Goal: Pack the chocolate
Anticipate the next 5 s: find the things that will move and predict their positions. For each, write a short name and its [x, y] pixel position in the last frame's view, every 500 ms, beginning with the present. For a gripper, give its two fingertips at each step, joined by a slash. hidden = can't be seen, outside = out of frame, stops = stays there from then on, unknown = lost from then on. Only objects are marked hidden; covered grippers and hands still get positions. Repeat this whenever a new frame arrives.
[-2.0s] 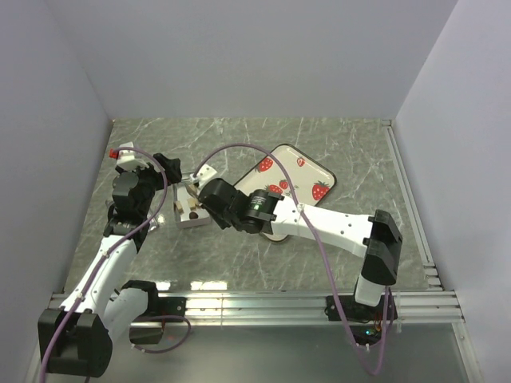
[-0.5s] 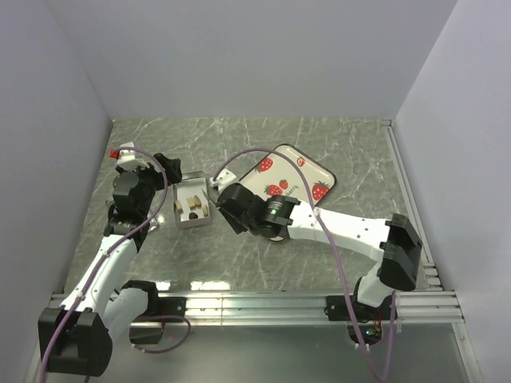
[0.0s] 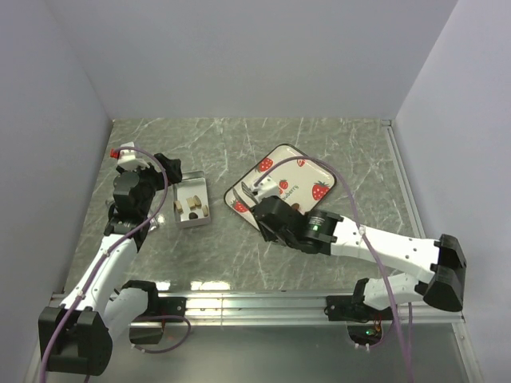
metal tongs: [259, 212] [286, 228] [288, 232] [289, 233] [288, 233] [288, 232] [287, 230] [282, 213] [267, 200] [244, 202] [220, 208]
dark chocolate piece: hidden [273, 211] [273, 211] [273, 211] [273, 211] [273, 209] [273, 207] [267, 188] [249, 177] [222, 187] [194, 205]
robot's right gripper: [262, 224]/[271, 218] [286, 237]/[297, 233] [288, 241]/[299, 237] [289, 243]/[299, 238] [288, 243]/[299, 239] [288, 240]/[297, 236] [288, 238]/[296, 235] [285, 221]/[293, 218] [270, 207]/[277, 204] [247, 209]/[253, 205] [215, 217]/[222, 210]

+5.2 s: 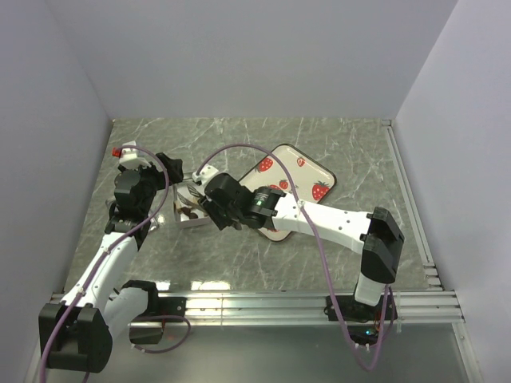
metal tongs: [212, 211] [217, 211] [234, 212] [263, 216] [289, 222] [294, 226] [294, 227] [292, 227] [290, 223] [275, 206] [238, 199]
brown oval chocolate: hidden hidden hidden hidden [281, 205] [281, 205] [281, 205] [281, 205] [280, 200] [262, 183] [220, 179]
robot's right gripper: [214, 218]/[222, 210] [216, 217]/[225, 209] [236, 222]/[244, 214] [270, 222]/[281, 217] [289, 231]/[300, 227] [294, 233]/[306, 230] [292, 234]/[303, 231] [293, 235]/[300, 233] [294, 232]/[300, 230] [277, 214]/[284, 211] [239, 207]/[245, 203]

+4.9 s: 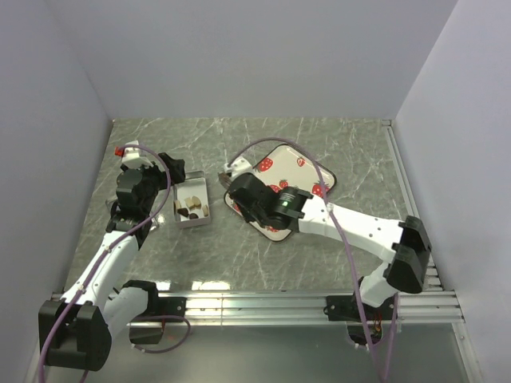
metal tongs: [242, 199] [215, 202] [215, 206] [225, 209] [263, 215] [295, 227] [306, 228] stops
brown oval chocolate: [224, 178] [196, 186] [200, 195] stops
robot's right gripper: [244, 208]/[250, 204] [219, 211]/[224, 206] [216, 213]/[224, 206] [227, 219]/[235, 212] [264, 223]/[274, 218] [294, 232]/[304, 230] [304, 235]/[315, 233] stops

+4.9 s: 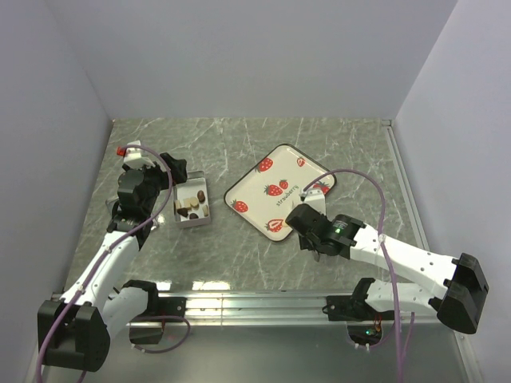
metal tongs: [306, 230] [307, 230] [308, 226] [297, 214] [266, 205] [227, 207] [210, 211] [219, 213] [244, 216] [270, 219] [303, 227]
caramel-brown chocolate: hidden [299, 204] [300, 199] [288, 188] [253, 182] [209, 188] [190, 201] [189, 211] stops
robot's right gripper: [305, 238]/[316, 236] [308, 238]/[315, 237] [308, 231]/[315, 230] [302, 222]/[309, 221] [272, 211]/[278, 208] [225, 216]/[230, 212] [215, 219]/[221, 213] [214, 219]/[222, 212] [228, 222]/[235, 215] [274, 229]/[282, 225] [307, 233]/[317, 231]

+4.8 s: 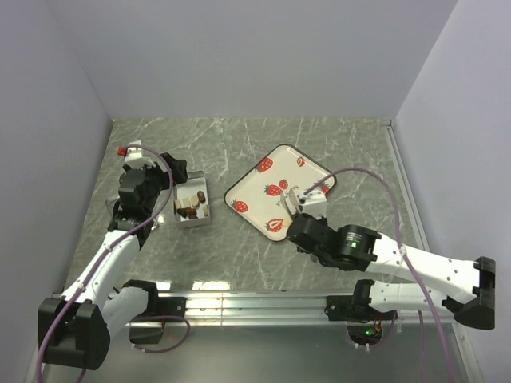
metal tongs: [301, 227] [308, 227] [310, 227] [310, 227] [310, 228] [310, 228] [291, 207] [232, 199] [212, 202] [211, 204] [229, 210]
brown square chocolate: [299, 209] [299, 209] [299, 209] [299, 209] [300, 208] [302, 205] [281, 184] hidden hidden [199, 207] [199, 207]
robot's right gripper: [299, 234]/[309, 231] [313, 235]/[323, 234] [307, 234]/[317, 233] [308, 235]/[318, 234] [306, 237]/[316, 236] [310, 235]/[316, 234] [292, 216]/[299, 215] [233, 206]/[238, 203] [214, 208]/[220, 203] [212, 210]/[221, 203] [231, 218]/[239, 211]

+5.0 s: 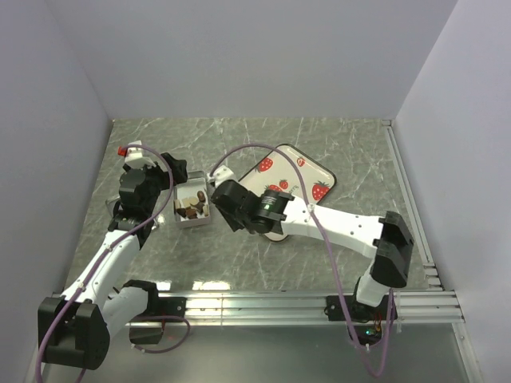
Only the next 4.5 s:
metal tongs: [230, 211] [263, 215] [285, 227] [292, 232] [299, 236] [299, 239] [299, 242] [295, 233] [291, 221] [283, 210]
cream oval chocolate: hidden hidden hidden hidden [287, 223] [287, 222] [287, 221] [283, 212] [279, 200] [271, 188]
robot's right gripper: [232, 218]/[240, 211] [264, 226]/[273, 221] [284, 236]/[294, 232] [290, 242]/[301, 238] [295, 245]/[308, 240] [298, 249]/[311, 245] [299, 251]/[310, 247] [301, 249]/[309, 246] [298, 236]/[306, 233] [284, 217]/[291, 215]

